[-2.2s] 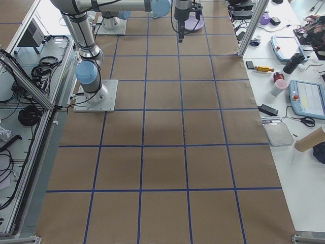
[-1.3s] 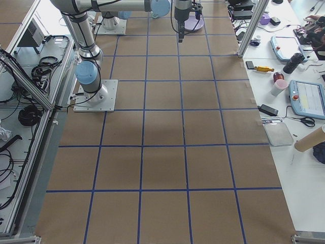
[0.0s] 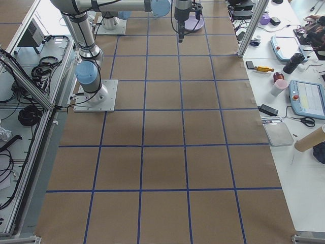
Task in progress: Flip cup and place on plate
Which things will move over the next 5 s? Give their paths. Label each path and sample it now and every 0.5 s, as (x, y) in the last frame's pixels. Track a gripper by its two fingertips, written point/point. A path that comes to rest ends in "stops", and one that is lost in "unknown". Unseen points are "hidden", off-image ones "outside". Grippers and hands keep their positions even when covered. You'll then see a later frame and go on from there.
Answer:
light blue cup: (155, 14) hidden hidden hidden hidden hidden hidden hidden (189, 16) (189, 18) (189, 20)
right gripper: (155, 15)/(155, 12) (156, 9)/(156, 6) outside outside outside outside (187, 9)/(187, 6) (188, 12)/(188, 10) (189, 16)/(189, 14) (189, 18)/(189, 16) (189, 20)/(189, 18)

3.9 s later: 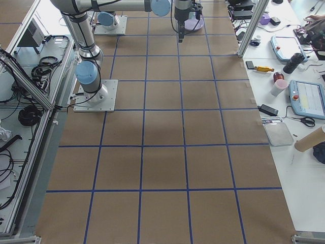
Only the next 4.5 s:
light blue cup: (189, 15) (189, 17) (189, 20) stops

